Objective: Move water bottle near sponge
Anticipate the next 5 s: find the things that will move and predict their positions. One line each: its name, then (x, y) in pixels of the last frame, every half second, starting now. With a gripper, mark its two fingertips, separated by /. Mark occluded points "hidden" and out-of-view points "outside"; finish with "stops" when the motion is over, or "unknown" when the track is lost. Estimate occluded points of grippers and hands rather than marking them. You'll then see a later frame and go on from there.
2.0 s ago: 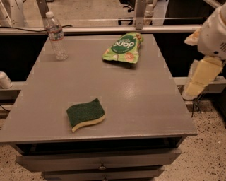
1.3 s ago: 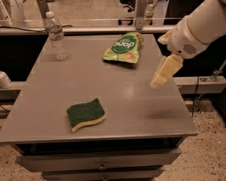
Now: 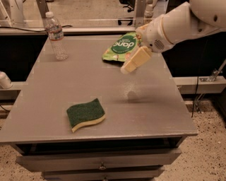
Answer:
clear plastic water bottle: (56, 36) (56, 36) (56, 36) (56, 36) (56, 36) (56, 36) (56, 36) (56, 36) (58, 35) (63, 33) (77, 32)
robot gripper with yellow fingers: (124, 70)/(137, 30) (106, 60)/(121, 22) (90, 57)/(106, 21) (76, 54)/(93, 23) (65, 50)/(82, 22) (56, 43)/(75, 21) (48, 39)/(66, 21) (45, 36)/(55, 25) (48, 32)/(55, 26) (54, 30)/(61, 24) (67, 29)/(75, 22)

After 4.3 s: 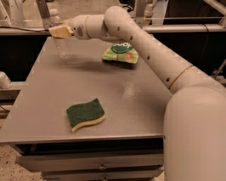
clear plastic water bottle: (60, 34) (72, 32) (88, 39) (106, 52) (116, 64) (120, 72) (118, 76) (115, 80) (113, 84) stops
robot gripper with yellow fingers: (50, 30)/(57, 25) (62, 29)/(69, 22) (79, 37)/(87, 28) (97, 50)/(104, 39) (107, 62)/(114, 51) (111, 71)/(118, 59) (109, 75)/(117, 63) (105, 79)/(113, 67) (104, 84)/(112, 71) (103, 92)/(118, 66) (103, 99)/(124, 61)

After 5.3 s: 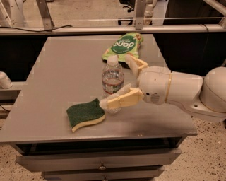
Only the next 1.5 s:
robot gripper with yellow fingers: (102, 104)/(128, 58) (113, 103)/(138, 58) (134, 100)/(160, 59) (152, 99)/(178, 59)

